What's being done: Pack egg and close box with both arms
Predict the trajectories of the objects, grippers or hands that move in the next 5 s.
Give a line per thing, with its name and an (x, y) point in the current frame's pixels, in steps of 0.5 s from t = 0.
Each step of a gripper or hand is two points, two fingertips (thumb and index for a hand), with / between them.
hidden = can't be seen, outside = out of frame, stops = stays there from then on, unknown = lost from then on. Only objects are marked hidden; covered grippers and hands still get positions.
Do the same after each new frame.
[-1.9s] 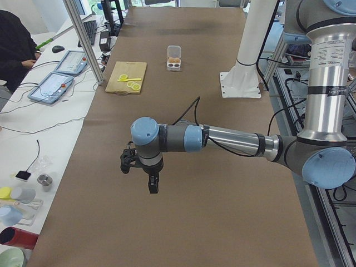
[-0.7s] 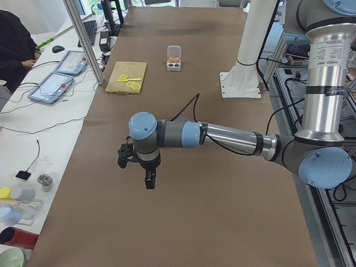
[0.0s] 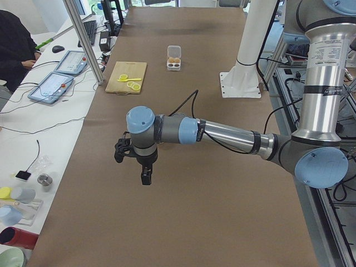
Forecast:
human hand on the left: (35, 61)/(37, 62) (43, 55)/(47, 57) (52, 49)/(58, 51) (56, 45)/(63, 48) stops
robot's left gripper: (149, 182)/(152, 163) (148, 181)/(151, 162) (148, 179)/(153, 160) (147, 160)/(151, 143) (153, 141)/(154, 126) (154, 135)/(155, 121) (155, 134)/(155, 122) (157, 136)/(158, 124) (160, 135)/(161, 125) (157, 138)/(159, 129) (157, 139)/(158, 129)

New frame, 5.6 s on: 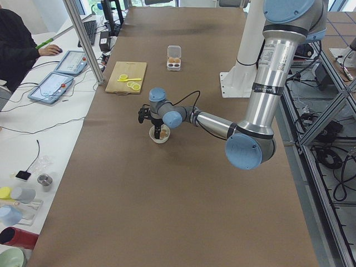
brown egg: (162, 133) (161, 134) (159, 134) (159, 134) (159, 133) (160, 132) (161, 129) (163, 125) (164, 104) (166, 83) (168, 66)
human hand on the left: (55, 47)/(61, 50) (55, 47)/(61, 50) (55, 47)/(61, 50) (55, 47)/(61, 50) (55, 47)/(61, 50) (54, 46)/(61, 49) (48, 44)/(53, 47) (42, 42)/(45, 45) (39, 48)/(43, 51) (37, 54)/(40, 56) (35, 60)/(37, 61)
robot's left gripper: (158, 139)/(159, 129) (160, 140)/(161, 130) (162, 140)/(163, 130) (162, 139)/(163, 130) (162, 140)/(163, 131) (162, 136)/(163, 130) (162, 136)/(163, 130) (164, 129)/(165, 123) (151, 100)/(152, 94) (156, 79)/(157, 74) (169, 70)/(170, 64)

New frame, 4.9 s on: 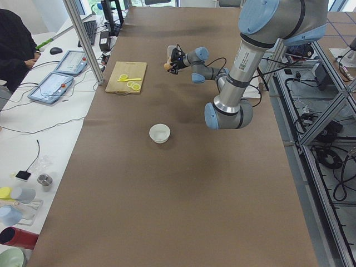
brown egg: (167, 66) (170, 64) (173, 62) (174, 60) (174, 60) (173, 59) (174, 61) (176, 63) stops
robot's left gripper: (167, 71)/(169, 66) (170, 65)/(172, 60) (173, 65)/(174, 60) (176, 63)/(178, 58) (176, 63)/(178, 58) (174, 62)/(175, 57) (173, 62)/(175, 57) (174, 65)/(177, 55) (173, 63)/(176, 52) (168, 62)/(171, 51) (161, 60)/(163, 49)
robot's right gripper: (169, 1)/outside outside outside outside outside outside outside outside outside (171, 1)/outside (171, 9)/(170, 8)

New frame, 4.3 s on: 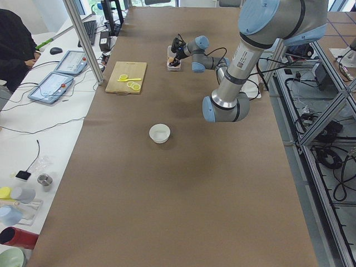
robot's left gripper: (170, 64)/(173, 53) (164, 59)/(166, 48) (158, 62)/(160, 50) (157, 62)/(159, 50) (157, 61)/(159, 49) (157, 58)/(159, 46) (158, 56)/(160, 43) (158, 60)/(160, 47) (155, 78)/(157, 66) (155, 104)/(158, 92) (154, 129)/(157, 117)
robot's right gripper: outside (171, 6)/(171, 5) (168, 18)/(168, 18) (169, 31)/(169, 31) (172, 41)/(172, 41) (175, 49)/(175, 49) (176, 60)/(176, 60) (174, 63)/(174, 63) (164, 51)/(165, 51) (159, 35)/(161, 32) (159, 27)/(159, 21)

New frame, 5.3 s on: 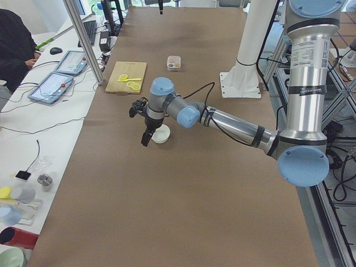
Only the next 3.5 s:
robot's left gripper: (145, 145)/(153, 132) (145, 178)/(151, 161) (152, 191)/(157, 172) (151, 190)/(155, 170) (150, 183)/(153, 164) stops
robot's right gripper: (162, 15)/(161, 10) (167, 6)/(167, 3) (171, 6)/(172, 2) stops

